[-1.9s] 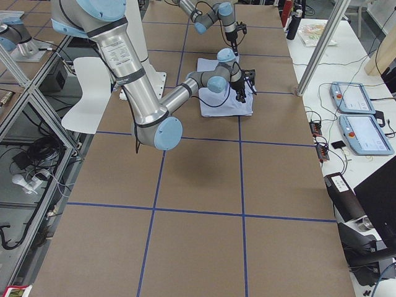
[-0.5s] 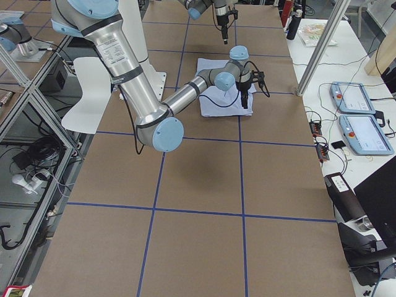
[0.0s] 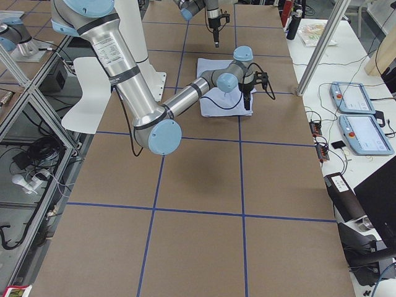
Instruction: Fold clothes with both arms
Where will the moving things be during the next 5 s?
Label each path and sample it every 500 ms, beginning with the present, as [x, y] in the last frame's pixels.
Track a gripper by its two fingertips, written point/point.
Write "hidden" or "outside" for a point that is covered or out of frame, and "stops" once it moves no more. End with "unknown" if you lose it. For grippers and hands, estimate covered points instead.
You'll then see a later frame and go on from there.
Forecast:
robot's left gripper: [218, 44]/[218, 48] [214, 44]/[213, 49] [213, 45]/[212, 49] [210, 45]/[208, 48] [206, 47]/[204, 51] [201, 52]/[199, 56] [200, 57]/[198, 62] [201, 59]/[199, 63] [201, 62]/[200, 65] [201, 62]/[201, 62] [216, 56]/[216, 56]

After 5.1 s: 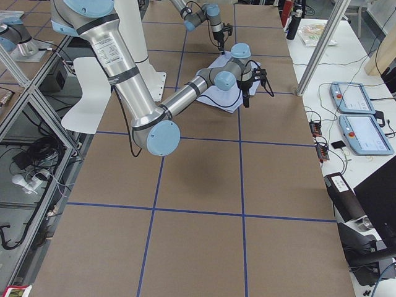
light blue shirt: [228, 81] [234, 79] [241, 77] stops
robot's left gripper: [219, 55]/[219, 55] [249, 54]/[249, 54] [262, 55]/[262, 55] [261, 49]/[261, 51] [251, 34]/[249, 39] [242, 28]/[240, 33] stops
robot's right gripper: [247, 94]/[247, 107] [247, 93]/[247, 106] [247, 93]/[247, 106] [245, 91]/[245, 104] [242, 85]/[241, 97] [240, 78]/[238, 89] [247, 71]/[247, 81] [250, 74]/[254, 82] [247, 78]/[252, 84] [247, 81]/[249, 84] [248, 83]/[248, 83]

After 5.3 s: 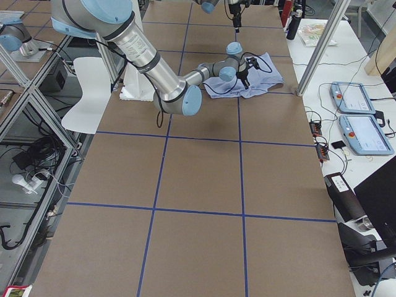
robot's right gripper: [247, 88]/[247, 88] [246, 94]/[247, 95] [235, 81]/[236, 91] [221, 84]/[216, 94] [214, 89]/[208, 96] [213, 91]/[208, 98] [212, 93]/[207, 99] [211, 94]/[208, 99] [213, 92]/[210, 97] [213, 94]/[212, 95] [212, 94]/[212, 94]

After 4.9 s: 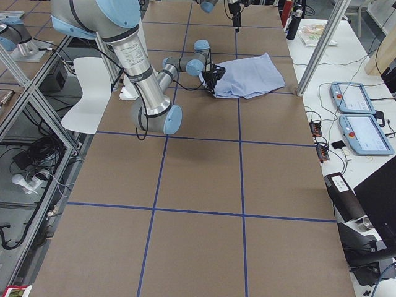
light blue shirt: [243, 77] [234, 81] [231, 82] [229, 82] [228, 83] [228, 83] [228, 83] [228, 83] [228, 83] [225, 83] [223, 83]
robot's left gripper: [240, 28]/[237, 33] [239, 28]/[237, 33] [225, 33]/[224, 36] [201, 48]/[203, 50] [191, 61]/[195, 64] [186, 65]/[190, 69] [184, 67]/[188, 70] [182, 68]/[185, 72] [182, 71]/[185, 75] [183, 74]/[185, 76] [185, 72]/[185, 72]
robot's right gripper: [213, 94]/[213, 94] [198, 89]/[198, 90] [192, 86]/[192, 86] stops

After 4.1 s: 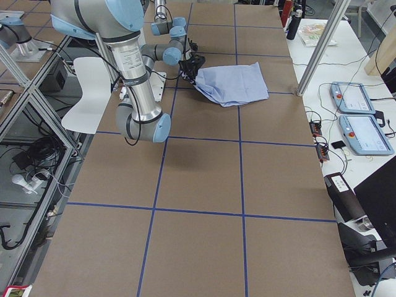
light blue shirt: [228, 83] [225, 83] [222, 83] [219, 82] [219, 85] [221, 85] [225, 84] [227, 84] [229, 84] [231, 85] [233, 84]
robot's left gripper: [182, 72]/[185, 75] [184, 74]/[185, 75] [185, 70]/[185, 70] [179, 56]/[179, 56] [186, 52]/[186, 52] [210, 50]/[210, 50] [227, 50]/[227, 50] [241, 57]/[241, 57] [246, 64]/[246, 64] [246, 65]/[246, 65] [247, 58]/[248, 62]
robot's right gripper: [195, 85]/[195, 85] [195, 85]/[195, 85] [195, 86]/[194, 86] [186, 80]/[185, 80] [185, 79]/[185, 79] [206, 76]/[206, 77] [225, 75]/[225, 75] [239, 82]/[239, 82] [243, 87]/[243, 88] [244, 86]/[244, 87] [249, 80]/[247, 85]

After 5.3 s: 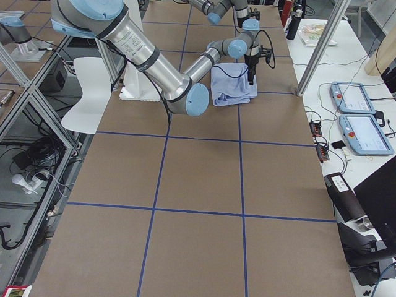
robot's left gripper: [247, 43]/[247, 49] [251, 17]/[247, 24] outside/[244, 0] outside outside outside stops
robot's right gripper: [253, 75]/[251, 85] [250, 91]/[251, 103] [237, 126]/[244, 140] [215, 164]/[220, 183] [207, 173]/[210, 192] [206, 173]/[207, 192] stops

